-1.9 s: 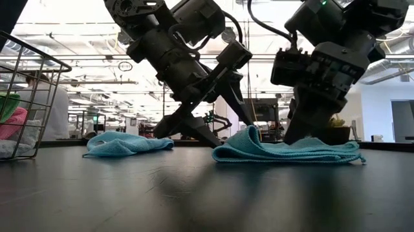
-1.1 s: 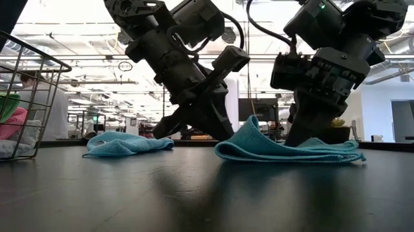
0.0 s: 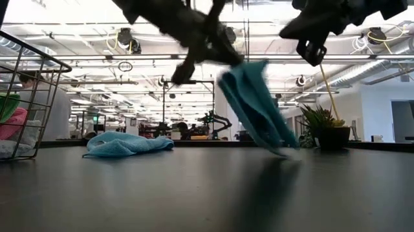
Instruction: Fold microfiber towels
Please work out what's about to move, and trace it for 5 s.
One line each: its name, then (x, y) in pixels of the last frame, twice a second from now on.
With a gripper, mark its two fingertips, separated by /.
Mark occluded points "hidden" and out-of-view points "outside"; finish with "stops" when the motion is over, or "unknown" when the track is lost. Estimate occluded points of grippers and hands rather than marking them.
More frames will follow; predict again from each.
teal microfiber towel: (257, 107) (202, 29) (150, 3) (103, 8) (56, 12) (10, 16) hidden hidden hidden hidden hidden
robot's left gripper: (246, 65)/(246, 65) outside outside outside outside outside outside outside outside outside outside
robot's right gripper: (280, 34)/(280, 34) (298, 64)/(298, 64) (299, 69)/(299, 69) (298, 68)/(298, 68) (299, 69)/(299, 69) (299, 69)/(299, 69) (298, 67)/(298, 67) (298, 67)/(298, 67) (296, 68)/(296, 68) (296, 67)/(296, 67) (295, 63)/(295, 63)

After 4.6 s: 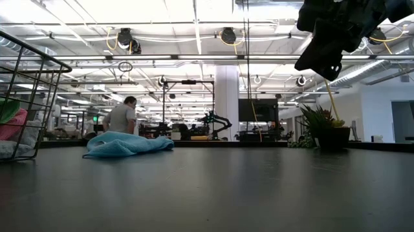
robot's left gripper: outside outside (21, 38)/(39, 30) (66, 35)/(79, 27) outside outside outside (27, 45)/(44, 37) (74, 42)/(88, 36) (79, 35)/(91, 30) (82, 34)/(94, 28)
robot's right gripper: (296, 67)/(296, 67) (287, 52)/(287, 52) (233, 38)/(233, 38) (188, 33)/(188, 33) (196, 45)/(196, 45) (213, 63)/(213, 63) (216, 69)/(216, 69) (215, 68)/(215, 68) (203, 58)/(203, 58) (192, 57)/(192, 57) (173, 69)/(173, 69)

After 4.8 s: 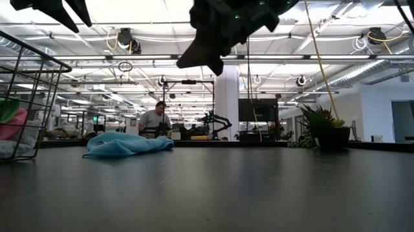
robot's left gripper: (80, 34)/(92, 28) (94, 47)/(106, 45) (93, 46)/(105, 44) (90, 41)/(102, 38) stops
robot's right gripper: (179, 66)/(179, 66) (185, 62)/(185, 62) (205, 63)/(205, 63) (205, 64)/(205, 64) (205, 65)/(205, 65) (205, 65)/(205, 65) (203, 63)/(203, 63) (203, 63)/(203, 63) (188, 52)/(188, 52) (177, 89)/(177, 89) (137, 117)/(137, 117)

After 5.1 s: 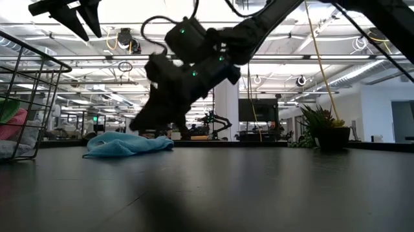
light blue microfiber towel: (125, 144) (133, 145) (141, 145) (185, 146) (239, 146) (248, 146) stops
robot's left gripper: (90, 42)/(102, 39) (90, 42)/(101, 39) (89, 42)/(101, 39) (90, 43)/(101, 40) (91, 48)/(103, 46) (87, 48)/(98, 45) (103, 42)/(114, 40) (105, 45)/(116, 43) (105, 45)/(116, 43) (104, 47)/(115, 44) (102, 48)/(113, 45)
robot's right gripper: (133, 126)/(133, 126) (138, 153)/(138, 153) (163, 174)/(163, 174) (253, 189)/(253, 189) (266, 106)/(266, 106) (248, 79)/(248, 79) (218, 65)/(218, 65) (231, 85)/(231, 85) (245, 64)/(245, 64) (293, 62)/(293, 62) (311, 67)/(311, 67)

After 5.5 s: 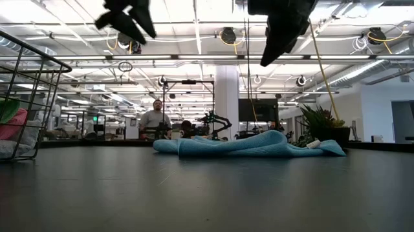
robot's left gripper: (147, 44)/(155, 38) (193, 96)/(202, 92) (196, 119)/(205, 115) (200, 120)/(209, 115) (195, 122)/(209, 115) (197, 141)/(211, 135) (204, 134)/(208, 132) (202, 135)/(208, 133) (197, 138)/(210, 134) (201, 127)/(212, 124) (195, 145)/(206, 143)
robot's right gripper: (262, 66)/(262, 66) (272, 71)/(272, 71) (275, 73)/(275, 73) stops

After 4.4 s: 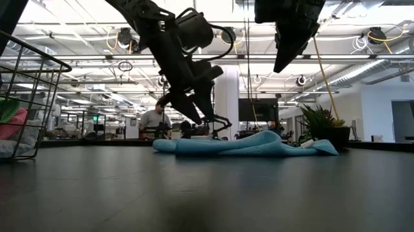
light blue microfiber towel: (245, 146) (244, 144) (243, 141) (234, 135) (231, 135) (231, 135) (231, 135) (230, 135) (228, 122) (212, 80) (213, 74)
robot's left gripper: (202, 123)/(213, 119) (195, 144)/(205, 143) (203, 142)/(205, 142) (207, 99)/(207, 99) (197, 107)/(197, 107) (197, 107)/(197, 107) (197, 107)/(197, 107) (197, 107)/(197, 107) (198, 101)/(199, 101) (183, 10)/(183, 10) (174, 8)/(174, 8)
robot's right gripper: (276, 73)/(276, 73) (275, 73)/(275, 73) (275, 73)/(275, 73) (290, 93)/(290, 93) (314, 119)/(313, 120) (318, 142)/(317, 143) (310, 154)/(311, 153) (304, 153)/(304, 153) (276, 81)/(276, 81) outside (259, 23)/(259, 23)

